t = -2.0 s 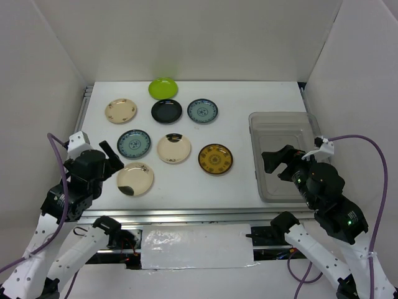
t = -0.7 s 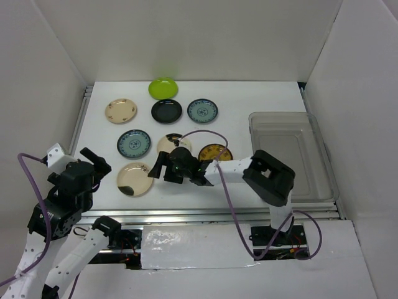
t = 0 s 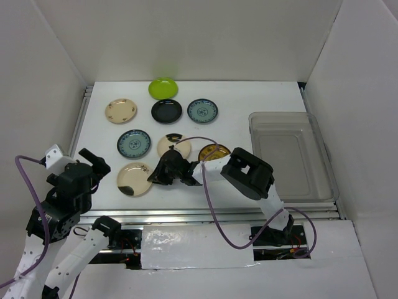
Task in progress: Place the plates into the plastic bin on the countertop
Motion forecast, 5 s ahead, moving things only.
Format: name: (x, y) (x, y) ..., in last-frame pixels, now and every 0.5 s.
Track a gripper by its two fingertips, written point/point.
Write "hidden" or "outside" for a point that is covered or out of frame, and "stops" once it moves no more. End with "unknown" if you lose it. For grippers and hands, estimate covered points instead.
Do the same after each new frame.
cream plate with dark patch: (135, 179) (145, 173) (268, 136) (281, 147) (282, 151) stops
cream plate with dark patch: (173, 148) (173, 148) (173, 148) (173, 148) (173, 148) (173, 148) (173, 148) (173, 149) (181, 149) (274, 124) (281, 144)
robot's left gripper: (82, 173)/(102, 158) (80, 174)/(99, 158) (84, 171)/(104, 157) (90, 167)/(112, 155) (93, 166)/(115, 155) (99, 165)/(121, 154) (102, 163)/(124, 154) (103, 163)/(126, 154) stops
robot's right gripper: (149, 179)/(151, 180) (163, 174)/(163, 174) (286, 139)/(286, 139) (289, 153)/(290, 159) (243, 131)/(256, 143) (185, 151)/(203, 158) (180, 126)/(196, 128) (182, 144)/(189, 144) (187, 146)/(187, 146) (289, 136)/(289, 136) (293, 156)/(293, 156)

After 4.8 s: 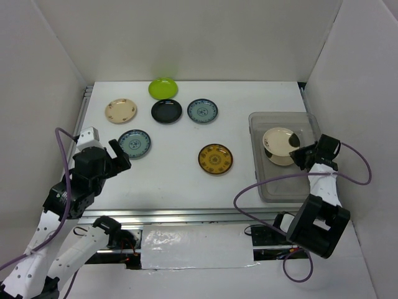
cream plate with dark patch: (281, 141) (282, 148) (282, 151) (282, 151) (282, 151) (282, 151) (282, 151) (282, 151) (282, 151) hidden hidden
blue patterned plate: (134, 144) (134, 144) (134, 144) (134, 144) (137, 144) (169, 153) (183, 167) (261, 131) (285, 146) (283, 149) hidden
robot's left gripper: (105, 163)/(127, 154) (108, 163)/(131, 155) (120, 172)/(134, 157) (124, 161)/(131, 148) (126, 153)/(126, 153) (153, 156)/(153, 156) (166, 165)/(166, 165) (151, 162)/(168, 154) (179, 169)/(198, 167) (187, 166)/(205, 162) (201, 160)/(203, 160)
robot's right gripper: (291, 154)/(291, 154) (290, 144)/(297, 163) (230, 144)/(243, 148) (222, 174)/(230, 169) (229, 172)/(238, 167) (196, 148)/(213, 150) (198, 158)/(198, 158) (276, 135)/(276, 135) (300, 158)/(300, 158) (290, 139)/(298, 158) (265, 140)/(278, 153)

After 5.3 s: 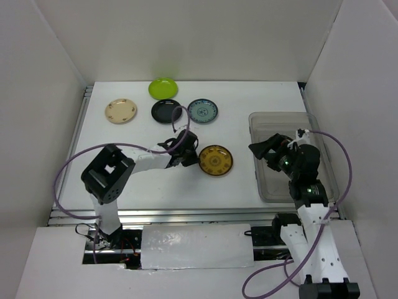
yellow patterned plate: (216, 160) (202, 156) (199, 161) (271, 133) (282, 147) stops
beige floral plate: (121, 111) (121, 111) (121, 111) (121, 111) (121, 111) (121, 111) (121, 111) (121, 110) (124, 111) (130, 121) (155, 144)
robot's left gripper: (198, 160)/(198, 160) (183, 156)/(183, 156) (180, 161)/(181, 161) (149, 159)/(168, 151) (157, 166)/(176, 162) (147, 160)/(165, 152) (121, 148)/(130, 131) (122, 132)/(125, 116) (123, 122)/(123, 122) (116, 135)/(116, 135) (157, 166)/(157, 166)
robot's right gripper: (250, 145)/(263, 154) (223, 156)/(235, 160) (213, 160)/(213, 160) (283, 142)/(283, 142) (290, 154)/(291, 158) (290, 138)/(298, 156) (243, 142)/(253, 147) (219, 181)/(223, 176) (219, 178)/(225, 173) (214, 171)/(223, 170) (190, 157)/(204, 156)

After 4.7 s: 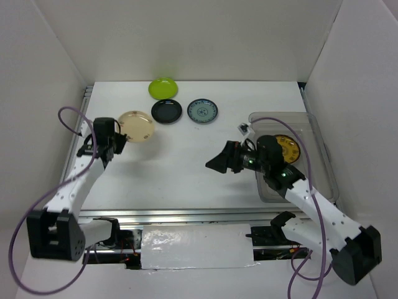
beige floral plate: (136, 126) (164, 153) (200, 159) (250, 145) (283, 149) stops
black plate: (167, 111) (167, 111) (167, 111) (167, 111) (167, 111) (167, 111) (167, 111) (167, 111) (167, 111) (167, 116) (179, 133)
robot's left gripper: (125, 139)/(125, 139) (165, 167)/(165, 167) (163, 172)/(167, 170) (142, 169)/(158, 160) (149, 175)/(166, 170) (146, 175)/(164, 170) (150, 171)/(166, 162) (154, 145)/(165, 132) (155, 126)/(160, 116) (157, 120)/(157, 120) (160, 137)/(160, 137)
robot's right gripper: (206, 164)/(218, 163) (189, 162)/(203, 161) (194, 160)/(194, 160) (286, 138)/(286, 139) (290, 145)/(294, 159) (284, 145)/(293, 163) (277, 143)/(289, 161) (235, 159)/(246, 161) (225, 175)/(234, 173) (226, 174)/(236, 171) (214, 161)/(226, 162)

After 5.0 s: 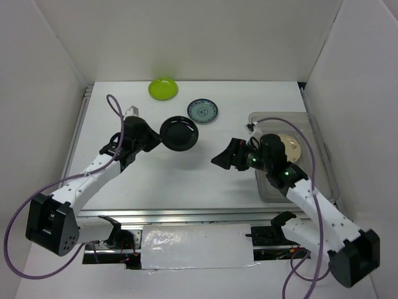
black plate: (179, 133) (197, 175) (199, 171) (237, 159) (283, 146) stops
blue patterned plate: (202, 111) (202, 111) (202, 111) (202, 111) (202, 111) (202, 111) (202, 111) (203, 110) (205, 123) (208, 154) (212, 169)
robot's left gripper: (163, 138)/(163, 138) (180, 170)/(180, 170) (176, 167)/(178, 166) (139, 163)/(157, 155) (139, 171)/(158, 166) (144, 171)/(163, 165) (180, 128)/(193, 118) (186, 117)/(192, 110) (182, 124)/(182, 124) (195, 158)/(195, 158) (195, 164)/(195, 164)
robot's right gripper: (212, 160)/(225, 161) (206, 161)/(213, 162) (209, 165)/(209, 165) (278, 142)/(278, 142) (294, 145)/(299, 163) (291, 142)/(297, 163) (251, 153)/(261, 161) (248, 169)/(260, 172) (245, 171)/(257, 174) (230, 160)/(245, 165) (226, 169)/(227, 169)

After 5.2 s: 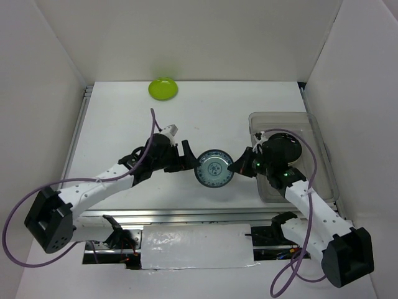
blue patterned plate: (214, 168) (280, 141) (284, 149) stops
lime green plate: (163, 88) (163, 88) (163, 88) (163, 88) (163, 88) (163, 88) (166, 91) (173, 113) (189, 144) (194, 161) (194, 159)
robot's left gripper: (182, 165)/(199, 163) (137, 169)/(156, 163) (138, 176)/(159, 175) (140, 166)/(159, 158) (147, 111)/(155, 96) (151, 103)/(157, 92) (156, 99)/(156, 99) (163, 119)/(163, 119) (176, 149)/(176, 149) (176, 164)/(176, 164) (174, 157)/(174, 157)
robot's right gripper: (230, 167)/(230, 167) (290, 152)/(290, 152) (294, 139)/(298, 159) (268, 145)/(275, 158) (245, 164)/(254, 164) (243, 173)/(254, 169) (245, 171)/(259, 167) (236, 150)/(249, 152) (212, 150)/(225, 152) (212, 152)/(212, 152) (210, 151)/(219, 153)

